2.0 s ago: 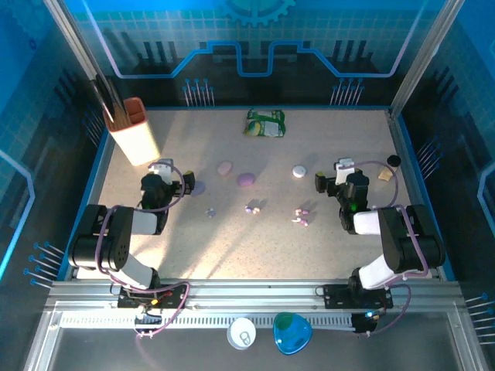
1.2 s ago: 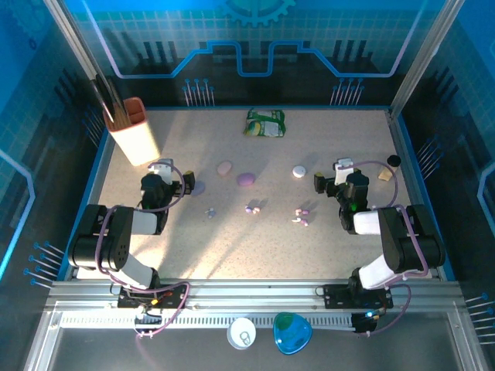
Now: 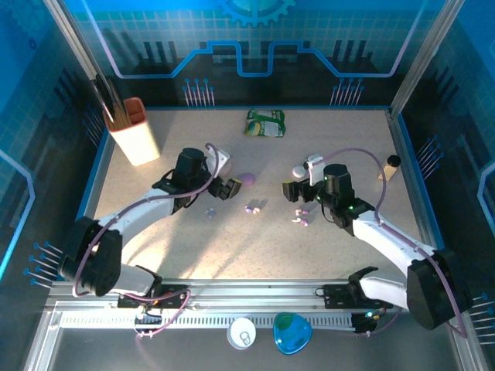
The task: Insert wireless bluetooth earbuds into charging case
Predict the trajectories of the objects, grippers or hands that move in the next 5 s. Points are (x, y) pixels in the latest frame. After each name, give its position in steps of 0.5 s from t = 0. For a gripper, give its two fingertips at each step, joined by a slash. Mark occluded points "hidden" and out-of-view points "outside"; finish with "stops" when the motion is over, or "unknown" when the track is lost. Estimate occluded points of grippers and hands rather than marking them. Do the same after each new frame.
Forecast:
purple oval charging case: (246, 179) hidden (246, 179) (250, 178) (254, 177) (264, 184) (268, 187) (269, 187) (271, 187) (276, 180) (281, 172)
robot's left gripper: (218, 165)/(238, 182) (244, 159)/(252, 179) (242, 171)/(246, 191) (242, 177)/(244, 185) (248, 175)/(250, 184) (265, 184)/(266, 193) (267, 186)/(268, 195) (268, 185)/(269, 194) (267, 183)/(269, 198) (264, 171)/(272, 195) (272, 161)/(277, 184)
robot's right gripper: (289, 179)/(314, 172) (295, 186)/(320, 177) (296, 187)/(322, 179) (297, 186)/(323, 180) (295, 178)/(315, 187) (277, 181)/(285, 190) (275, 180)/(278, 185) (274, 180)/(277, 186) (276, 182)/(277, 185) (287, 175)/(287, 178) (290, 166)/(288, 169)

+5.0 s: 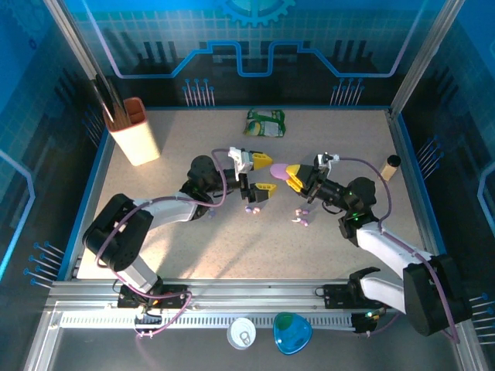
purple oval charging case: (281, 172) (279, 172) (276, 172) (273, 171) (269, 171) (264, 172) (260, 173) (255, 176) (250, 178) (247, 179) (245, 180)
robot's left gripper: (272, 161)/(277, 184) (279, 166)/(279, 182) (278, 168)/(278, 181) (278, 169)/(278, 179) (270, 169)/(270, 179) (263, 169)/(264, 179) (262, 171)/(262, 181) (258, 167)/(258, 176) (253, 169)/(254, 178) (248, 178)/(249, 188) (247, 179)/(248, 189)
robot's right gripper: (290, 166)/(288, 169) (285, 167)/(283, 170) (284, 167)/(283, 170) (285, 166)/(282, 170) (300, 159)/(298, 170) (276, 176)/(293, 156) (269, 178)/(287, 154) (267, 168)/(287, 147) (267, 156)/(288, 140) (256, 177)/(273, 151) (243, 182)/(259, 155)

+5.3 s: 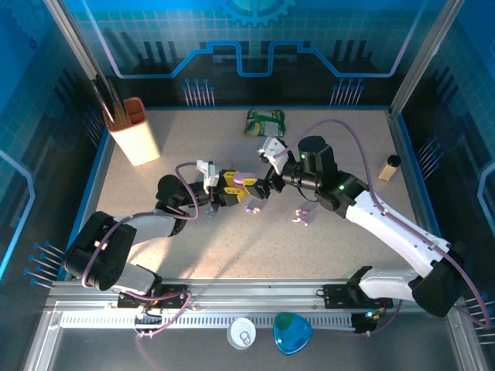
robot's right gripper: (246, 174)/(265, 148) (249, 160)/(270, 137) (264, 158)/(284, 138) (291, 159)/(313, 155) (302, 192)/(324, 197) (296, 207)/(315, 214) (288, 215)/(307, 222) (288, 221)/(307, 228) (297, 216)/(312, 222) (297, 220)/(309, 225) (299, 222)/(307, 226)

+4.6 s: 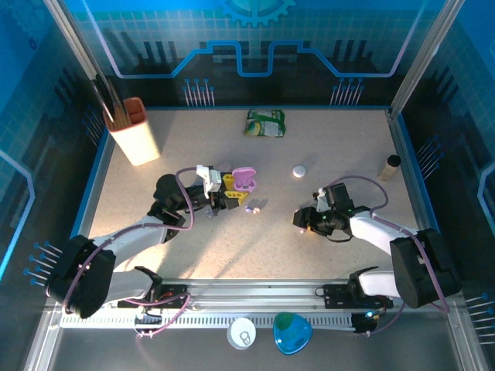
purple earbud: (302, 229) (301, 229) (300, 229) hidden hidden hidden (254, 191) stops
robot's right gripper: (297, 220)/(309, 225) (299, 223)/(306, 226) (301, 225)/(305, 226) (300, 223)/(304, 224) (293, 190)/(296, 189) (268, 186)/(270, 184) (256, 184)/(258, 181) (255, 185)/(257, 182) (268, 186)/(276, 176) (302, 198)/(314, 200) (301, 197)/(312, 201)

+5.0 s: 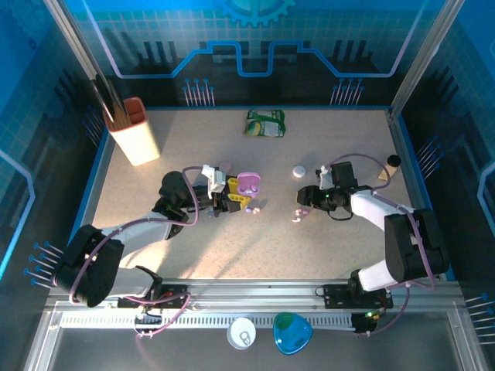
purple oval charging case: (248, 185) (247, 183) (247, 183) (247, 185) (240, 180) (234, 174) (231, 172) (231, 172) (231, 172) (237, 175) (252, 174)
purple earbud: (254, 189) (253, 187) (253, 187) (252, 188) (246, 182) (240, 177) (237, 175) (237, 175) (237, 175) (244, 177) (258, 177)
robot's left gripper: (250, 187)/(251, 196) (250, 185)/(250, 195) (249, 185)/(250, 195) (249, 186)/(250, 196) (247, 185)/(248, 195) (233, 173)/(236, 183) (233, 173)/(236, 182) (233, 173)/(236, 182) (233, 173)/(236, 182) (236, 175)/(239, 184) (253, 175)/(256, 183)
robot's right gripper: (301, 197)/(312, 201) (299, 200)/(310, 203) (301, 208)/(312, 211) (306, 205)/(319, 206) (307, 209)/(318, 206) (305, 211)/(314, 208) (303, 210)/(309, 208) (303, 211)/(309, 209) (305, 211)/(309, 209) (300, 202)/(304, 202) (296, 191)/(299, 192)

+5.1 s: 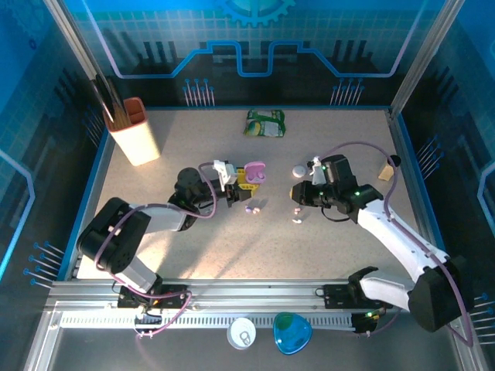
purple oval charging case: (255, 173) (263, 176) (269, 177) (269, 177) (270, 177) (270, 177) (269, 178) (269, 177) (269, 172) stops
purple earbud: (261, 176) hidden hidden hidden hidden hidden hidden (274, 180) hidden hidden hidden
robot's left gripper: (256, 175)/(259, 183) (266, 177)/(269, 186) (270, 178)/(273, 187) (270, 177)/(273, 186) (270, 177)/(273, 186) (270, 177)/(273, 186) (270, 177)/(273, 186) (268, 176)/(271, 185) (268, 170)/(272, 179) (271, 167)/(274, 176) (269, 163)/(277, 183)
robot's right gripper: (295, 191)/(298, 192) (284, 181)/(287, 182) (270, 177)/(272, 177) (270, 175)/(272, 176) (269, 176)/(272, 177) (270, 176)/(279, 177) (263, 158)/(272, 157) (262, 164)/(272, 163) (278, 166)/(287, 171) (273, 162)/(276, 168) (278, 165)/(280, 168)

